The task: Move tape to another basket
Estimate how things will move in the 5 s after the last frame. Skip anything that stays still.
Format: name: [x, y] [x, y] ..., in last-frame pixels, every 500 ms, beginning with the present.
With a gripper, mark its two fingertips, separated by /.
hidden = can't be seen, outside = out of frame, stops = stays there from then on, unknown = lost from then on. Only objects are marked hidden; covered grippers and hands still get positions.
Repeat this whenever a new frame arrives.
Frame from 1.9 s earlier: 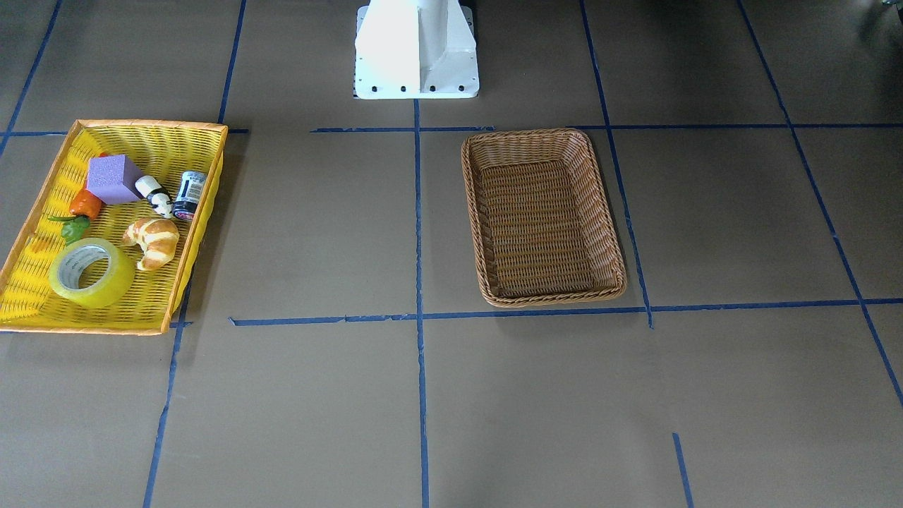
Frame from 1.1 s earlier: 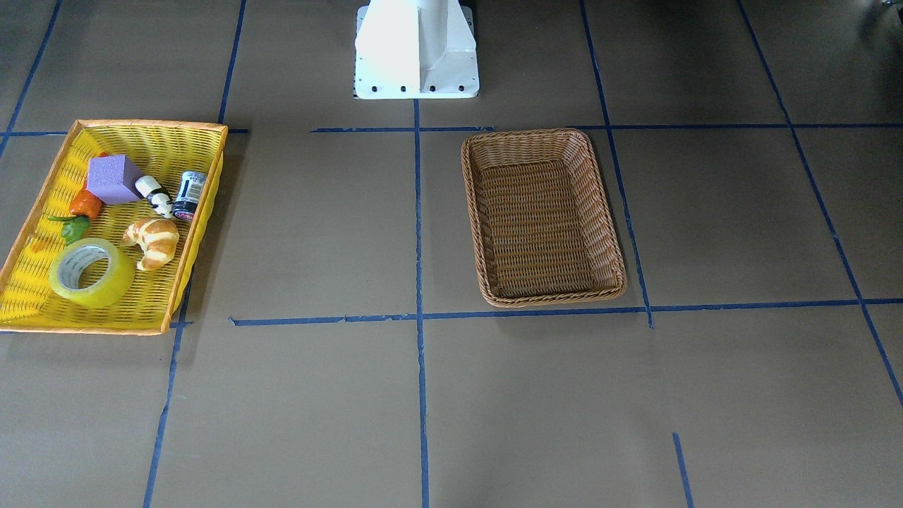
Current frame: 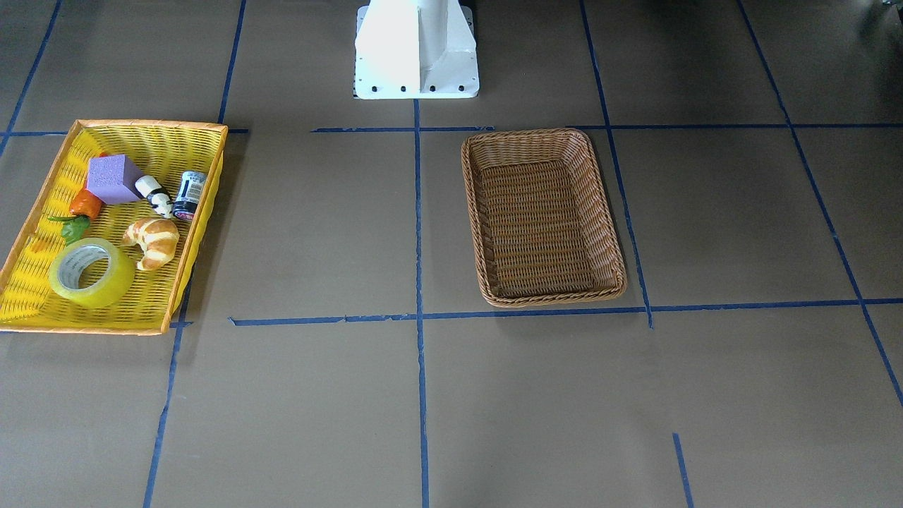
yellow tape roll: [92, 272] [92, 272] [92, 272] [92, 272] [92, 272] [92, 272] [92, 272] [92, 272] [90, 272] [89, 271] [141, 259]
robot's right gripper: outside outside outside [40, 249]/outside [75, 266]/[20, 271] [86, 271]/[32, 274] [94, 270]/[41, 272] [98, 269]/[46, 270] [98, 270]/[62, 272] [84, 274]/[73, 275] [62, 276]/[51, 276]

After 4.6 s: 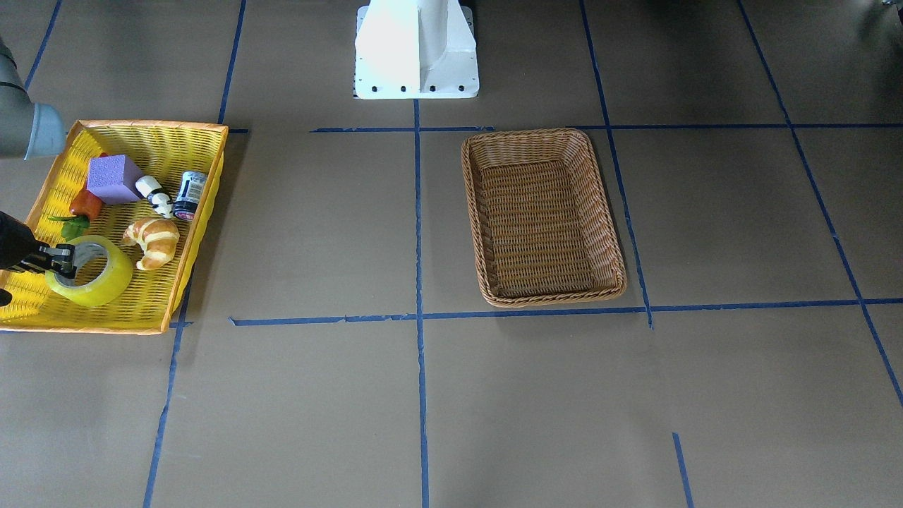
yellow tape roll: [89, 271] [150, 257] [211, 244] [263, 200] [310, 145] [356, 90] [388, 42] [412, 12] [426, 7] [439, 3] [450, 4]
robot's left gripper: outside outside outside outside/[860, 150] [761, 171]/[722, 153] [634, 148]/[606, 128] [558, 85]/[551, 58] [500, 31]/[511, 2] [468, 5]/outside outside outside
robot's right gripper: [81, 275]/[70, 275] [67, 275]/[55, 275] [177, 261]/[167, 260] [272, 194]/[263, 194] [318, 153]/[310, 155] [352, 103]/[347, 108] [391, 42]/[387, 49] [419, 7]/[415, 14] outside/[432, 6] [441, 4]/[438, 11] [453, 5]/[449, 11]

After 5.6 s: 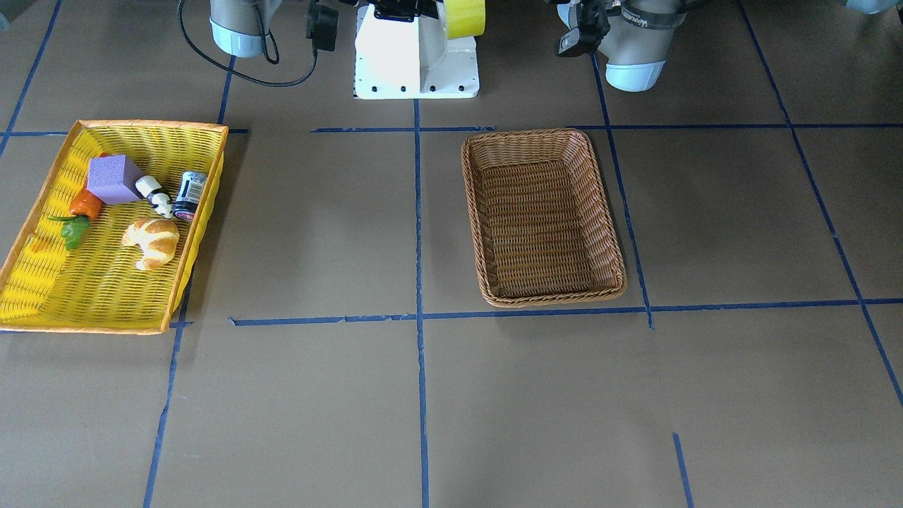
yellow tape roll: [463, 6] [475, 4] [488, 16] [501, 64] [515, 111] [526, 142] [538, 173] [547, 200] [546, 206] [545, 213] [545, 217]
robot's left gripper: outside outside outside [493, 46]/[493, 46] [495, 114]/[494, 114] [508, 162]/[508, 162] [516, 184]/[516, 184] [522, 200]/[522, 200] [546, 209]/[524, 206] [625, 208]/[571, 200] [763, 208]/[704, 197]
robot's right gripper: [455, 2]/[450, 12] outside/[439, 19] outside/[430, 33] [412, 64]/[386, 102] [335, 172]/[290, 193] [243, 219]/[186, 229] [138, 227]/[69, 239] [39, 216]/outside [2, 208]/outside outside outside

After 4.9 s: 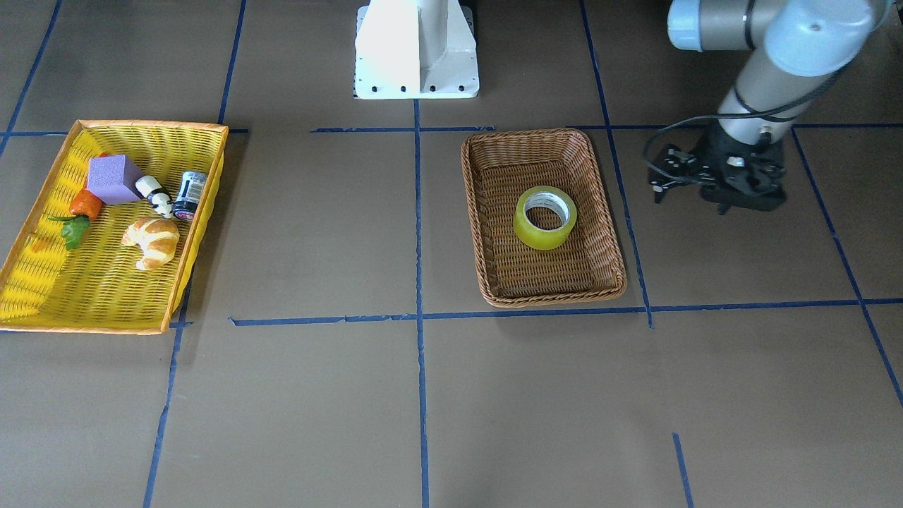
robot's left gripper: [720, 209]/[662, 198] [863, 197]/[805, 185] outside/[895, 187] outside outside outside outside stops

